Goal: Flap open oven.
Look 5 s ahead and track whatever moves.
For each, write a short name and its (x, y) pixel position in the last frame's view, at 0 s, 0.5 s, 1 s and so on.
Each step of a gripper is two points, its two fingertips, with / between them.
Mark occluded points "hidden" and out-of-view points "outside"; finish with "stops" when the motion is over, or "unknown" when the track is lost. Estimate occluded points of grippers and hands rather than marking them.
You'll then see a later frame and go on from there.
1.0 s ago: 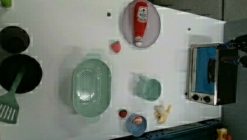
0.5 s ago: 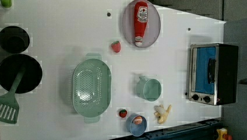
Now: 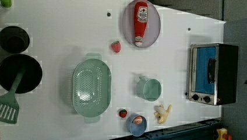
blue oven door with black handle: (205, 70) (205, 70) (205, 70) (205, 70) (205, 70) (205, 70) (205, 70) (205, 70) (203, 70) (195, 70) (188, 70)
robot gripper: outside (226, 88)/(229, 92) (223, 80)/(224, 84) (219, 72)/(219, 75) (214, 72)/(215, 74) (212, 72)/(213, 74) (210, 71)/(211, 73) (209, 71)/(211, 72) (204, 70)/(206, 72) (191, 69)/(192, 71) (178, 69)/(179, 71)

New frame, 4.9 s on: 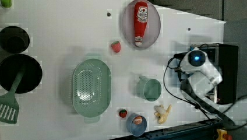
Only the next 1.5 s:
blue oven door with black handle: (189, 70) (184, 70) stops
robot gripper: (179, 69)/(181, 71) (172, 69)/(174, 71) (169, 61)/(171, 64) (182, 53)/(184, 57)

